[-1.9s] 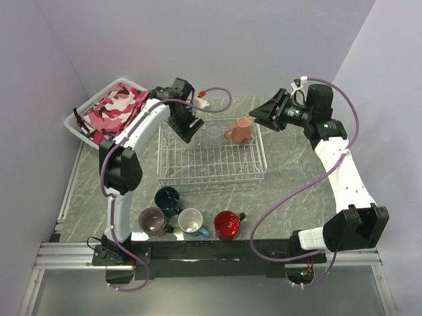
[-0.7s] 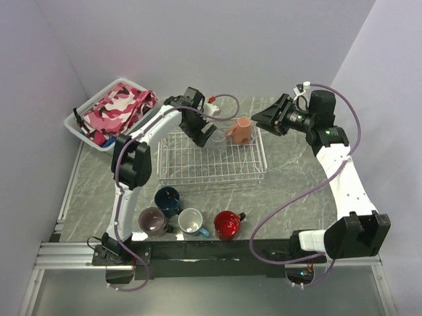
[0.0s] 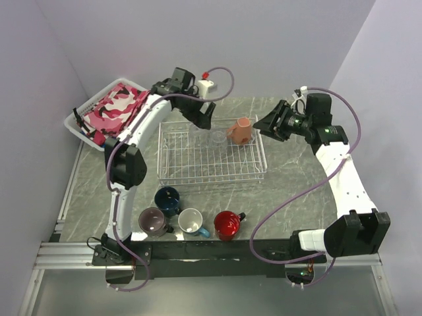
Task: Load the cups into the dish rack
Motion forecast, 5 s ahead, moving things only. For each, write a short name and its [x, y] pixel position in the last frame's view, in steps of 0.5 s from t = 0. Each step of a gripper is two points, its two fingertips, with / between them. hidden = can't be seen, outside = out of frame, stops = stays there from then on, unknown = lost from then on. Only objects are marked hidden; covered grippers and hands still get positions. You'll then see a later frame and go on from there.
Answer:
light blue flower mug: [192, 222] [192, 222] [192, 222] [192, 222] [193, 223] [207, 166] [214, 101] [198, 68] [196, 67] [197, 66] [195, 61]
robot's left gripper: [196, 117]/[209, 127] [132, 98]/[151, 104] [128, 133]/[148, 139] [128, 144]/[148, 150] [129, 145]/[149, 151] [133, 118]/[151, 124] [156, 74]/[163, 75] [170, 85]/[172, 84] [194, 87]/[199, 87] [198, 81]/[206, 78] [204, 79]/[205, 78]
robot's right gripper: [254, 126]/[260, 131] [225, 155]/[234, 154] [205, 209]/[213, 202] [198, 219]/[205, 213] [198, 220]/[200, 218] [209, 189]/[210, 188] [222, 98]/[223, 98] [196, 73]/[196, 74] [193, 71]/[192, 72] [194, 72]/[194, 73] [194, 67]/[194, 69]

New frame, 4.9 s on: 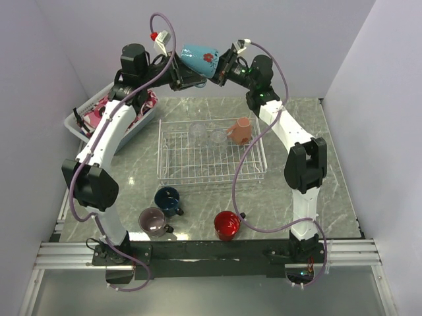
light blue flower mug: [199, 62] [177, 58] [170, 82] [176, 115] [180, 133] [182, 142] [182, 140] [183, 137] [181, 135] stops
robot's left gripper: [205, 80]/[206, 79] [198, 84]/[199, 83] [163, 86]/[165, 85] [160, 130]/[162, 131] [173, 148]/[176, 150] [171, 150]/[173, 152] [170, 152]/[173, 153] [174, 145]/[177, 147] [167, 149]/[179, 155] [174, 124]/[190, 131] [150, 103]/[169, 110]
robot's right gripper: [194, 68]/[194, 69] [199, 76]/[199, 79] [222, 94]/[224, 98] [233, 96]/[235, 99] [235, 103]/[236, 105] [236, 105]/[237, 107] [238, 109]/[238, 111] [239, 110]/[240, 112] [240, 111]/[241, 113] [241, 119]/[243, 121] [222, 150]/[230, 150]

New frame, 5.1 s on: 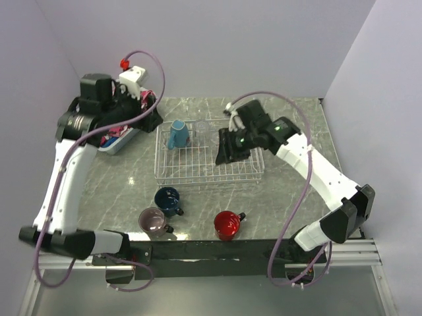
dark blue mug: [168, 201] [168, 201] [168, 201] [169, 201] [170, 206] [177, 198] [191, 159] [205, 119] [197, 109] [193, 104] [191, 94]
robot's left gripper: [143, 110]/[162, 119] [137, 130]/[156, 138] [137, 133]/[154, 141] [135, 135]/[153, 143] [133, 132]/[151, 141] [133, 116]/[152, 125] [150, 101]/[162, 113] [172, 136]/[170, 140] [188, 136]/[191, 138] [197, 123]/[201, 124] [200, 121]/[202, 120]
robot's right gripper: [216, 164]/[224, 163] [179, 202]/[187, 199] [172, 196]/[178, 193] [178, 200]/[184, 197] [178, 205]/[181, 203] [186, 194]/[187, 193] [219, 140]/[220, 141] [208, 118]/[208, 119] [193, 114]/[193, 115] [187, 111]/[187, 112] [184, 101]/[184, 102]

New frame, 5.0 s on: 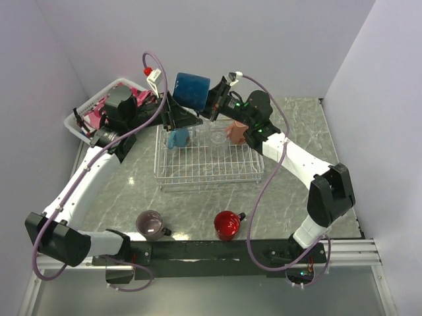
dark blue mug: [191, 93] [195, 101] [195, 101] [190, 102] [191, 97] [184, 93] [181, 86] [215, 111] [240, 137] [241, 148] [241, 157]
robot's left gripper: [200, 120]/[202, 120] [190, 119]/[191, 119] [189, 116]/[192, 115] [195, 123]/[197, 122] [196, 119]/[197, 119] [193, 122]/[193, 122] [178, 103]/[179, 103] [216, 131]/[217, 133] [231, 147]/[232, 149] [227, 158]/[228, 160] [228, 165]/[230, 166]
robot's right gripper: [184, 100]/[184, 102] [190, 111]/[190, 113] [189, 110]/[188, 111] [184, 110]/[183, 111] [183, 107]/[183, 108] [183, 110]/[183, 113] [205, 128]/[206, 134] [265, 129]/[266, 129] [273, 127]/[277, 129] [276, 122]/[280, 125] [277, 117]/[282, 120]

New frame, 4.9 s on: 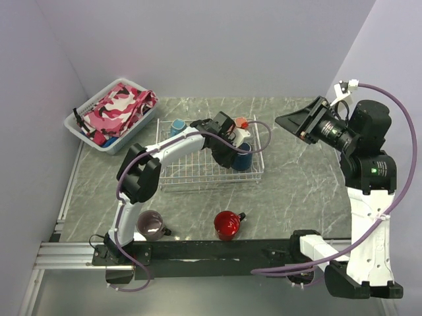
red mug: [228, 225] [228, 225] [228, 225] [228, 225] [228, 225] [228, 225] [228, 225] [227, 225] [224, 221] [218, 211] [216, 130]
robot's left gripper: [228, 165]/[229, 167] [230, 164]/[231, 166] [228, 164]/[233, 174] [205, 108]/[214, 124] [175, 113]/[187, 124] [170, 104]/[183, 114] [171, 106]/[183, 115] [171, 107]/[183, 116] [170, 108]/[183, 117] [170, 108]/[182, 117] [152, 66]/[166, 74]
robot's right gripper: [277, 118]/[281, 121] [278, 114]/[282, 118] [277, 114]/[282, 119] [264, 166]/[273, 170] [239, 197]/[251, 193] [231, 201]/[241, 194] [230, 217]/[240, 210] [227, 217]/[235, 210] [223, 216]/[230, 210] [224, 207]/[224, 206] [222, 119]/[223, 119]

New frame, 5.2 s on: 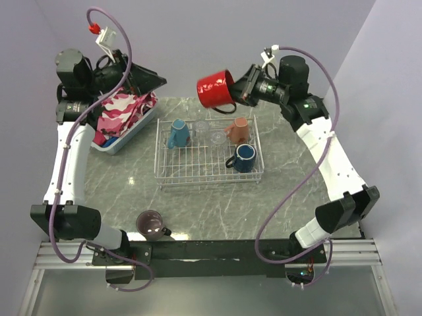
red mug: [216, 91] [204, 67] [198, 67] [194, 69] [191, 69] [193, 66] [198, 74] [203, 84] [197, 81] [184, 90] [198, 147]
robot's left gripper: [157, 74]/[165, 79] [185, 98]/[188, 103] [195, 97]/[201, 103] [196, 89]/[202, 93] [201, 87]/[204, 89] [201, 87]/[203, 88] [199, 97]/[200, 98] [197, 101]/[198, 101] [194, 99]/[194, 99] [179, 105]/[180, 106] [183, 152]/[184, 153]
robot's right gripper: [220, 93]/[220, 93] [200, 72]/[200, 73] [191, 71]/[191, 72] [189, 74]/[189, 76] [186, 75]/[186, 76] [185, 74]/[185, 75] [194, 87]/[193, 88] [199, 93]/[198, 94] [205, 94]/[204, 104] [241, 110]/[244, 119] [257, 115]/[262, 122]

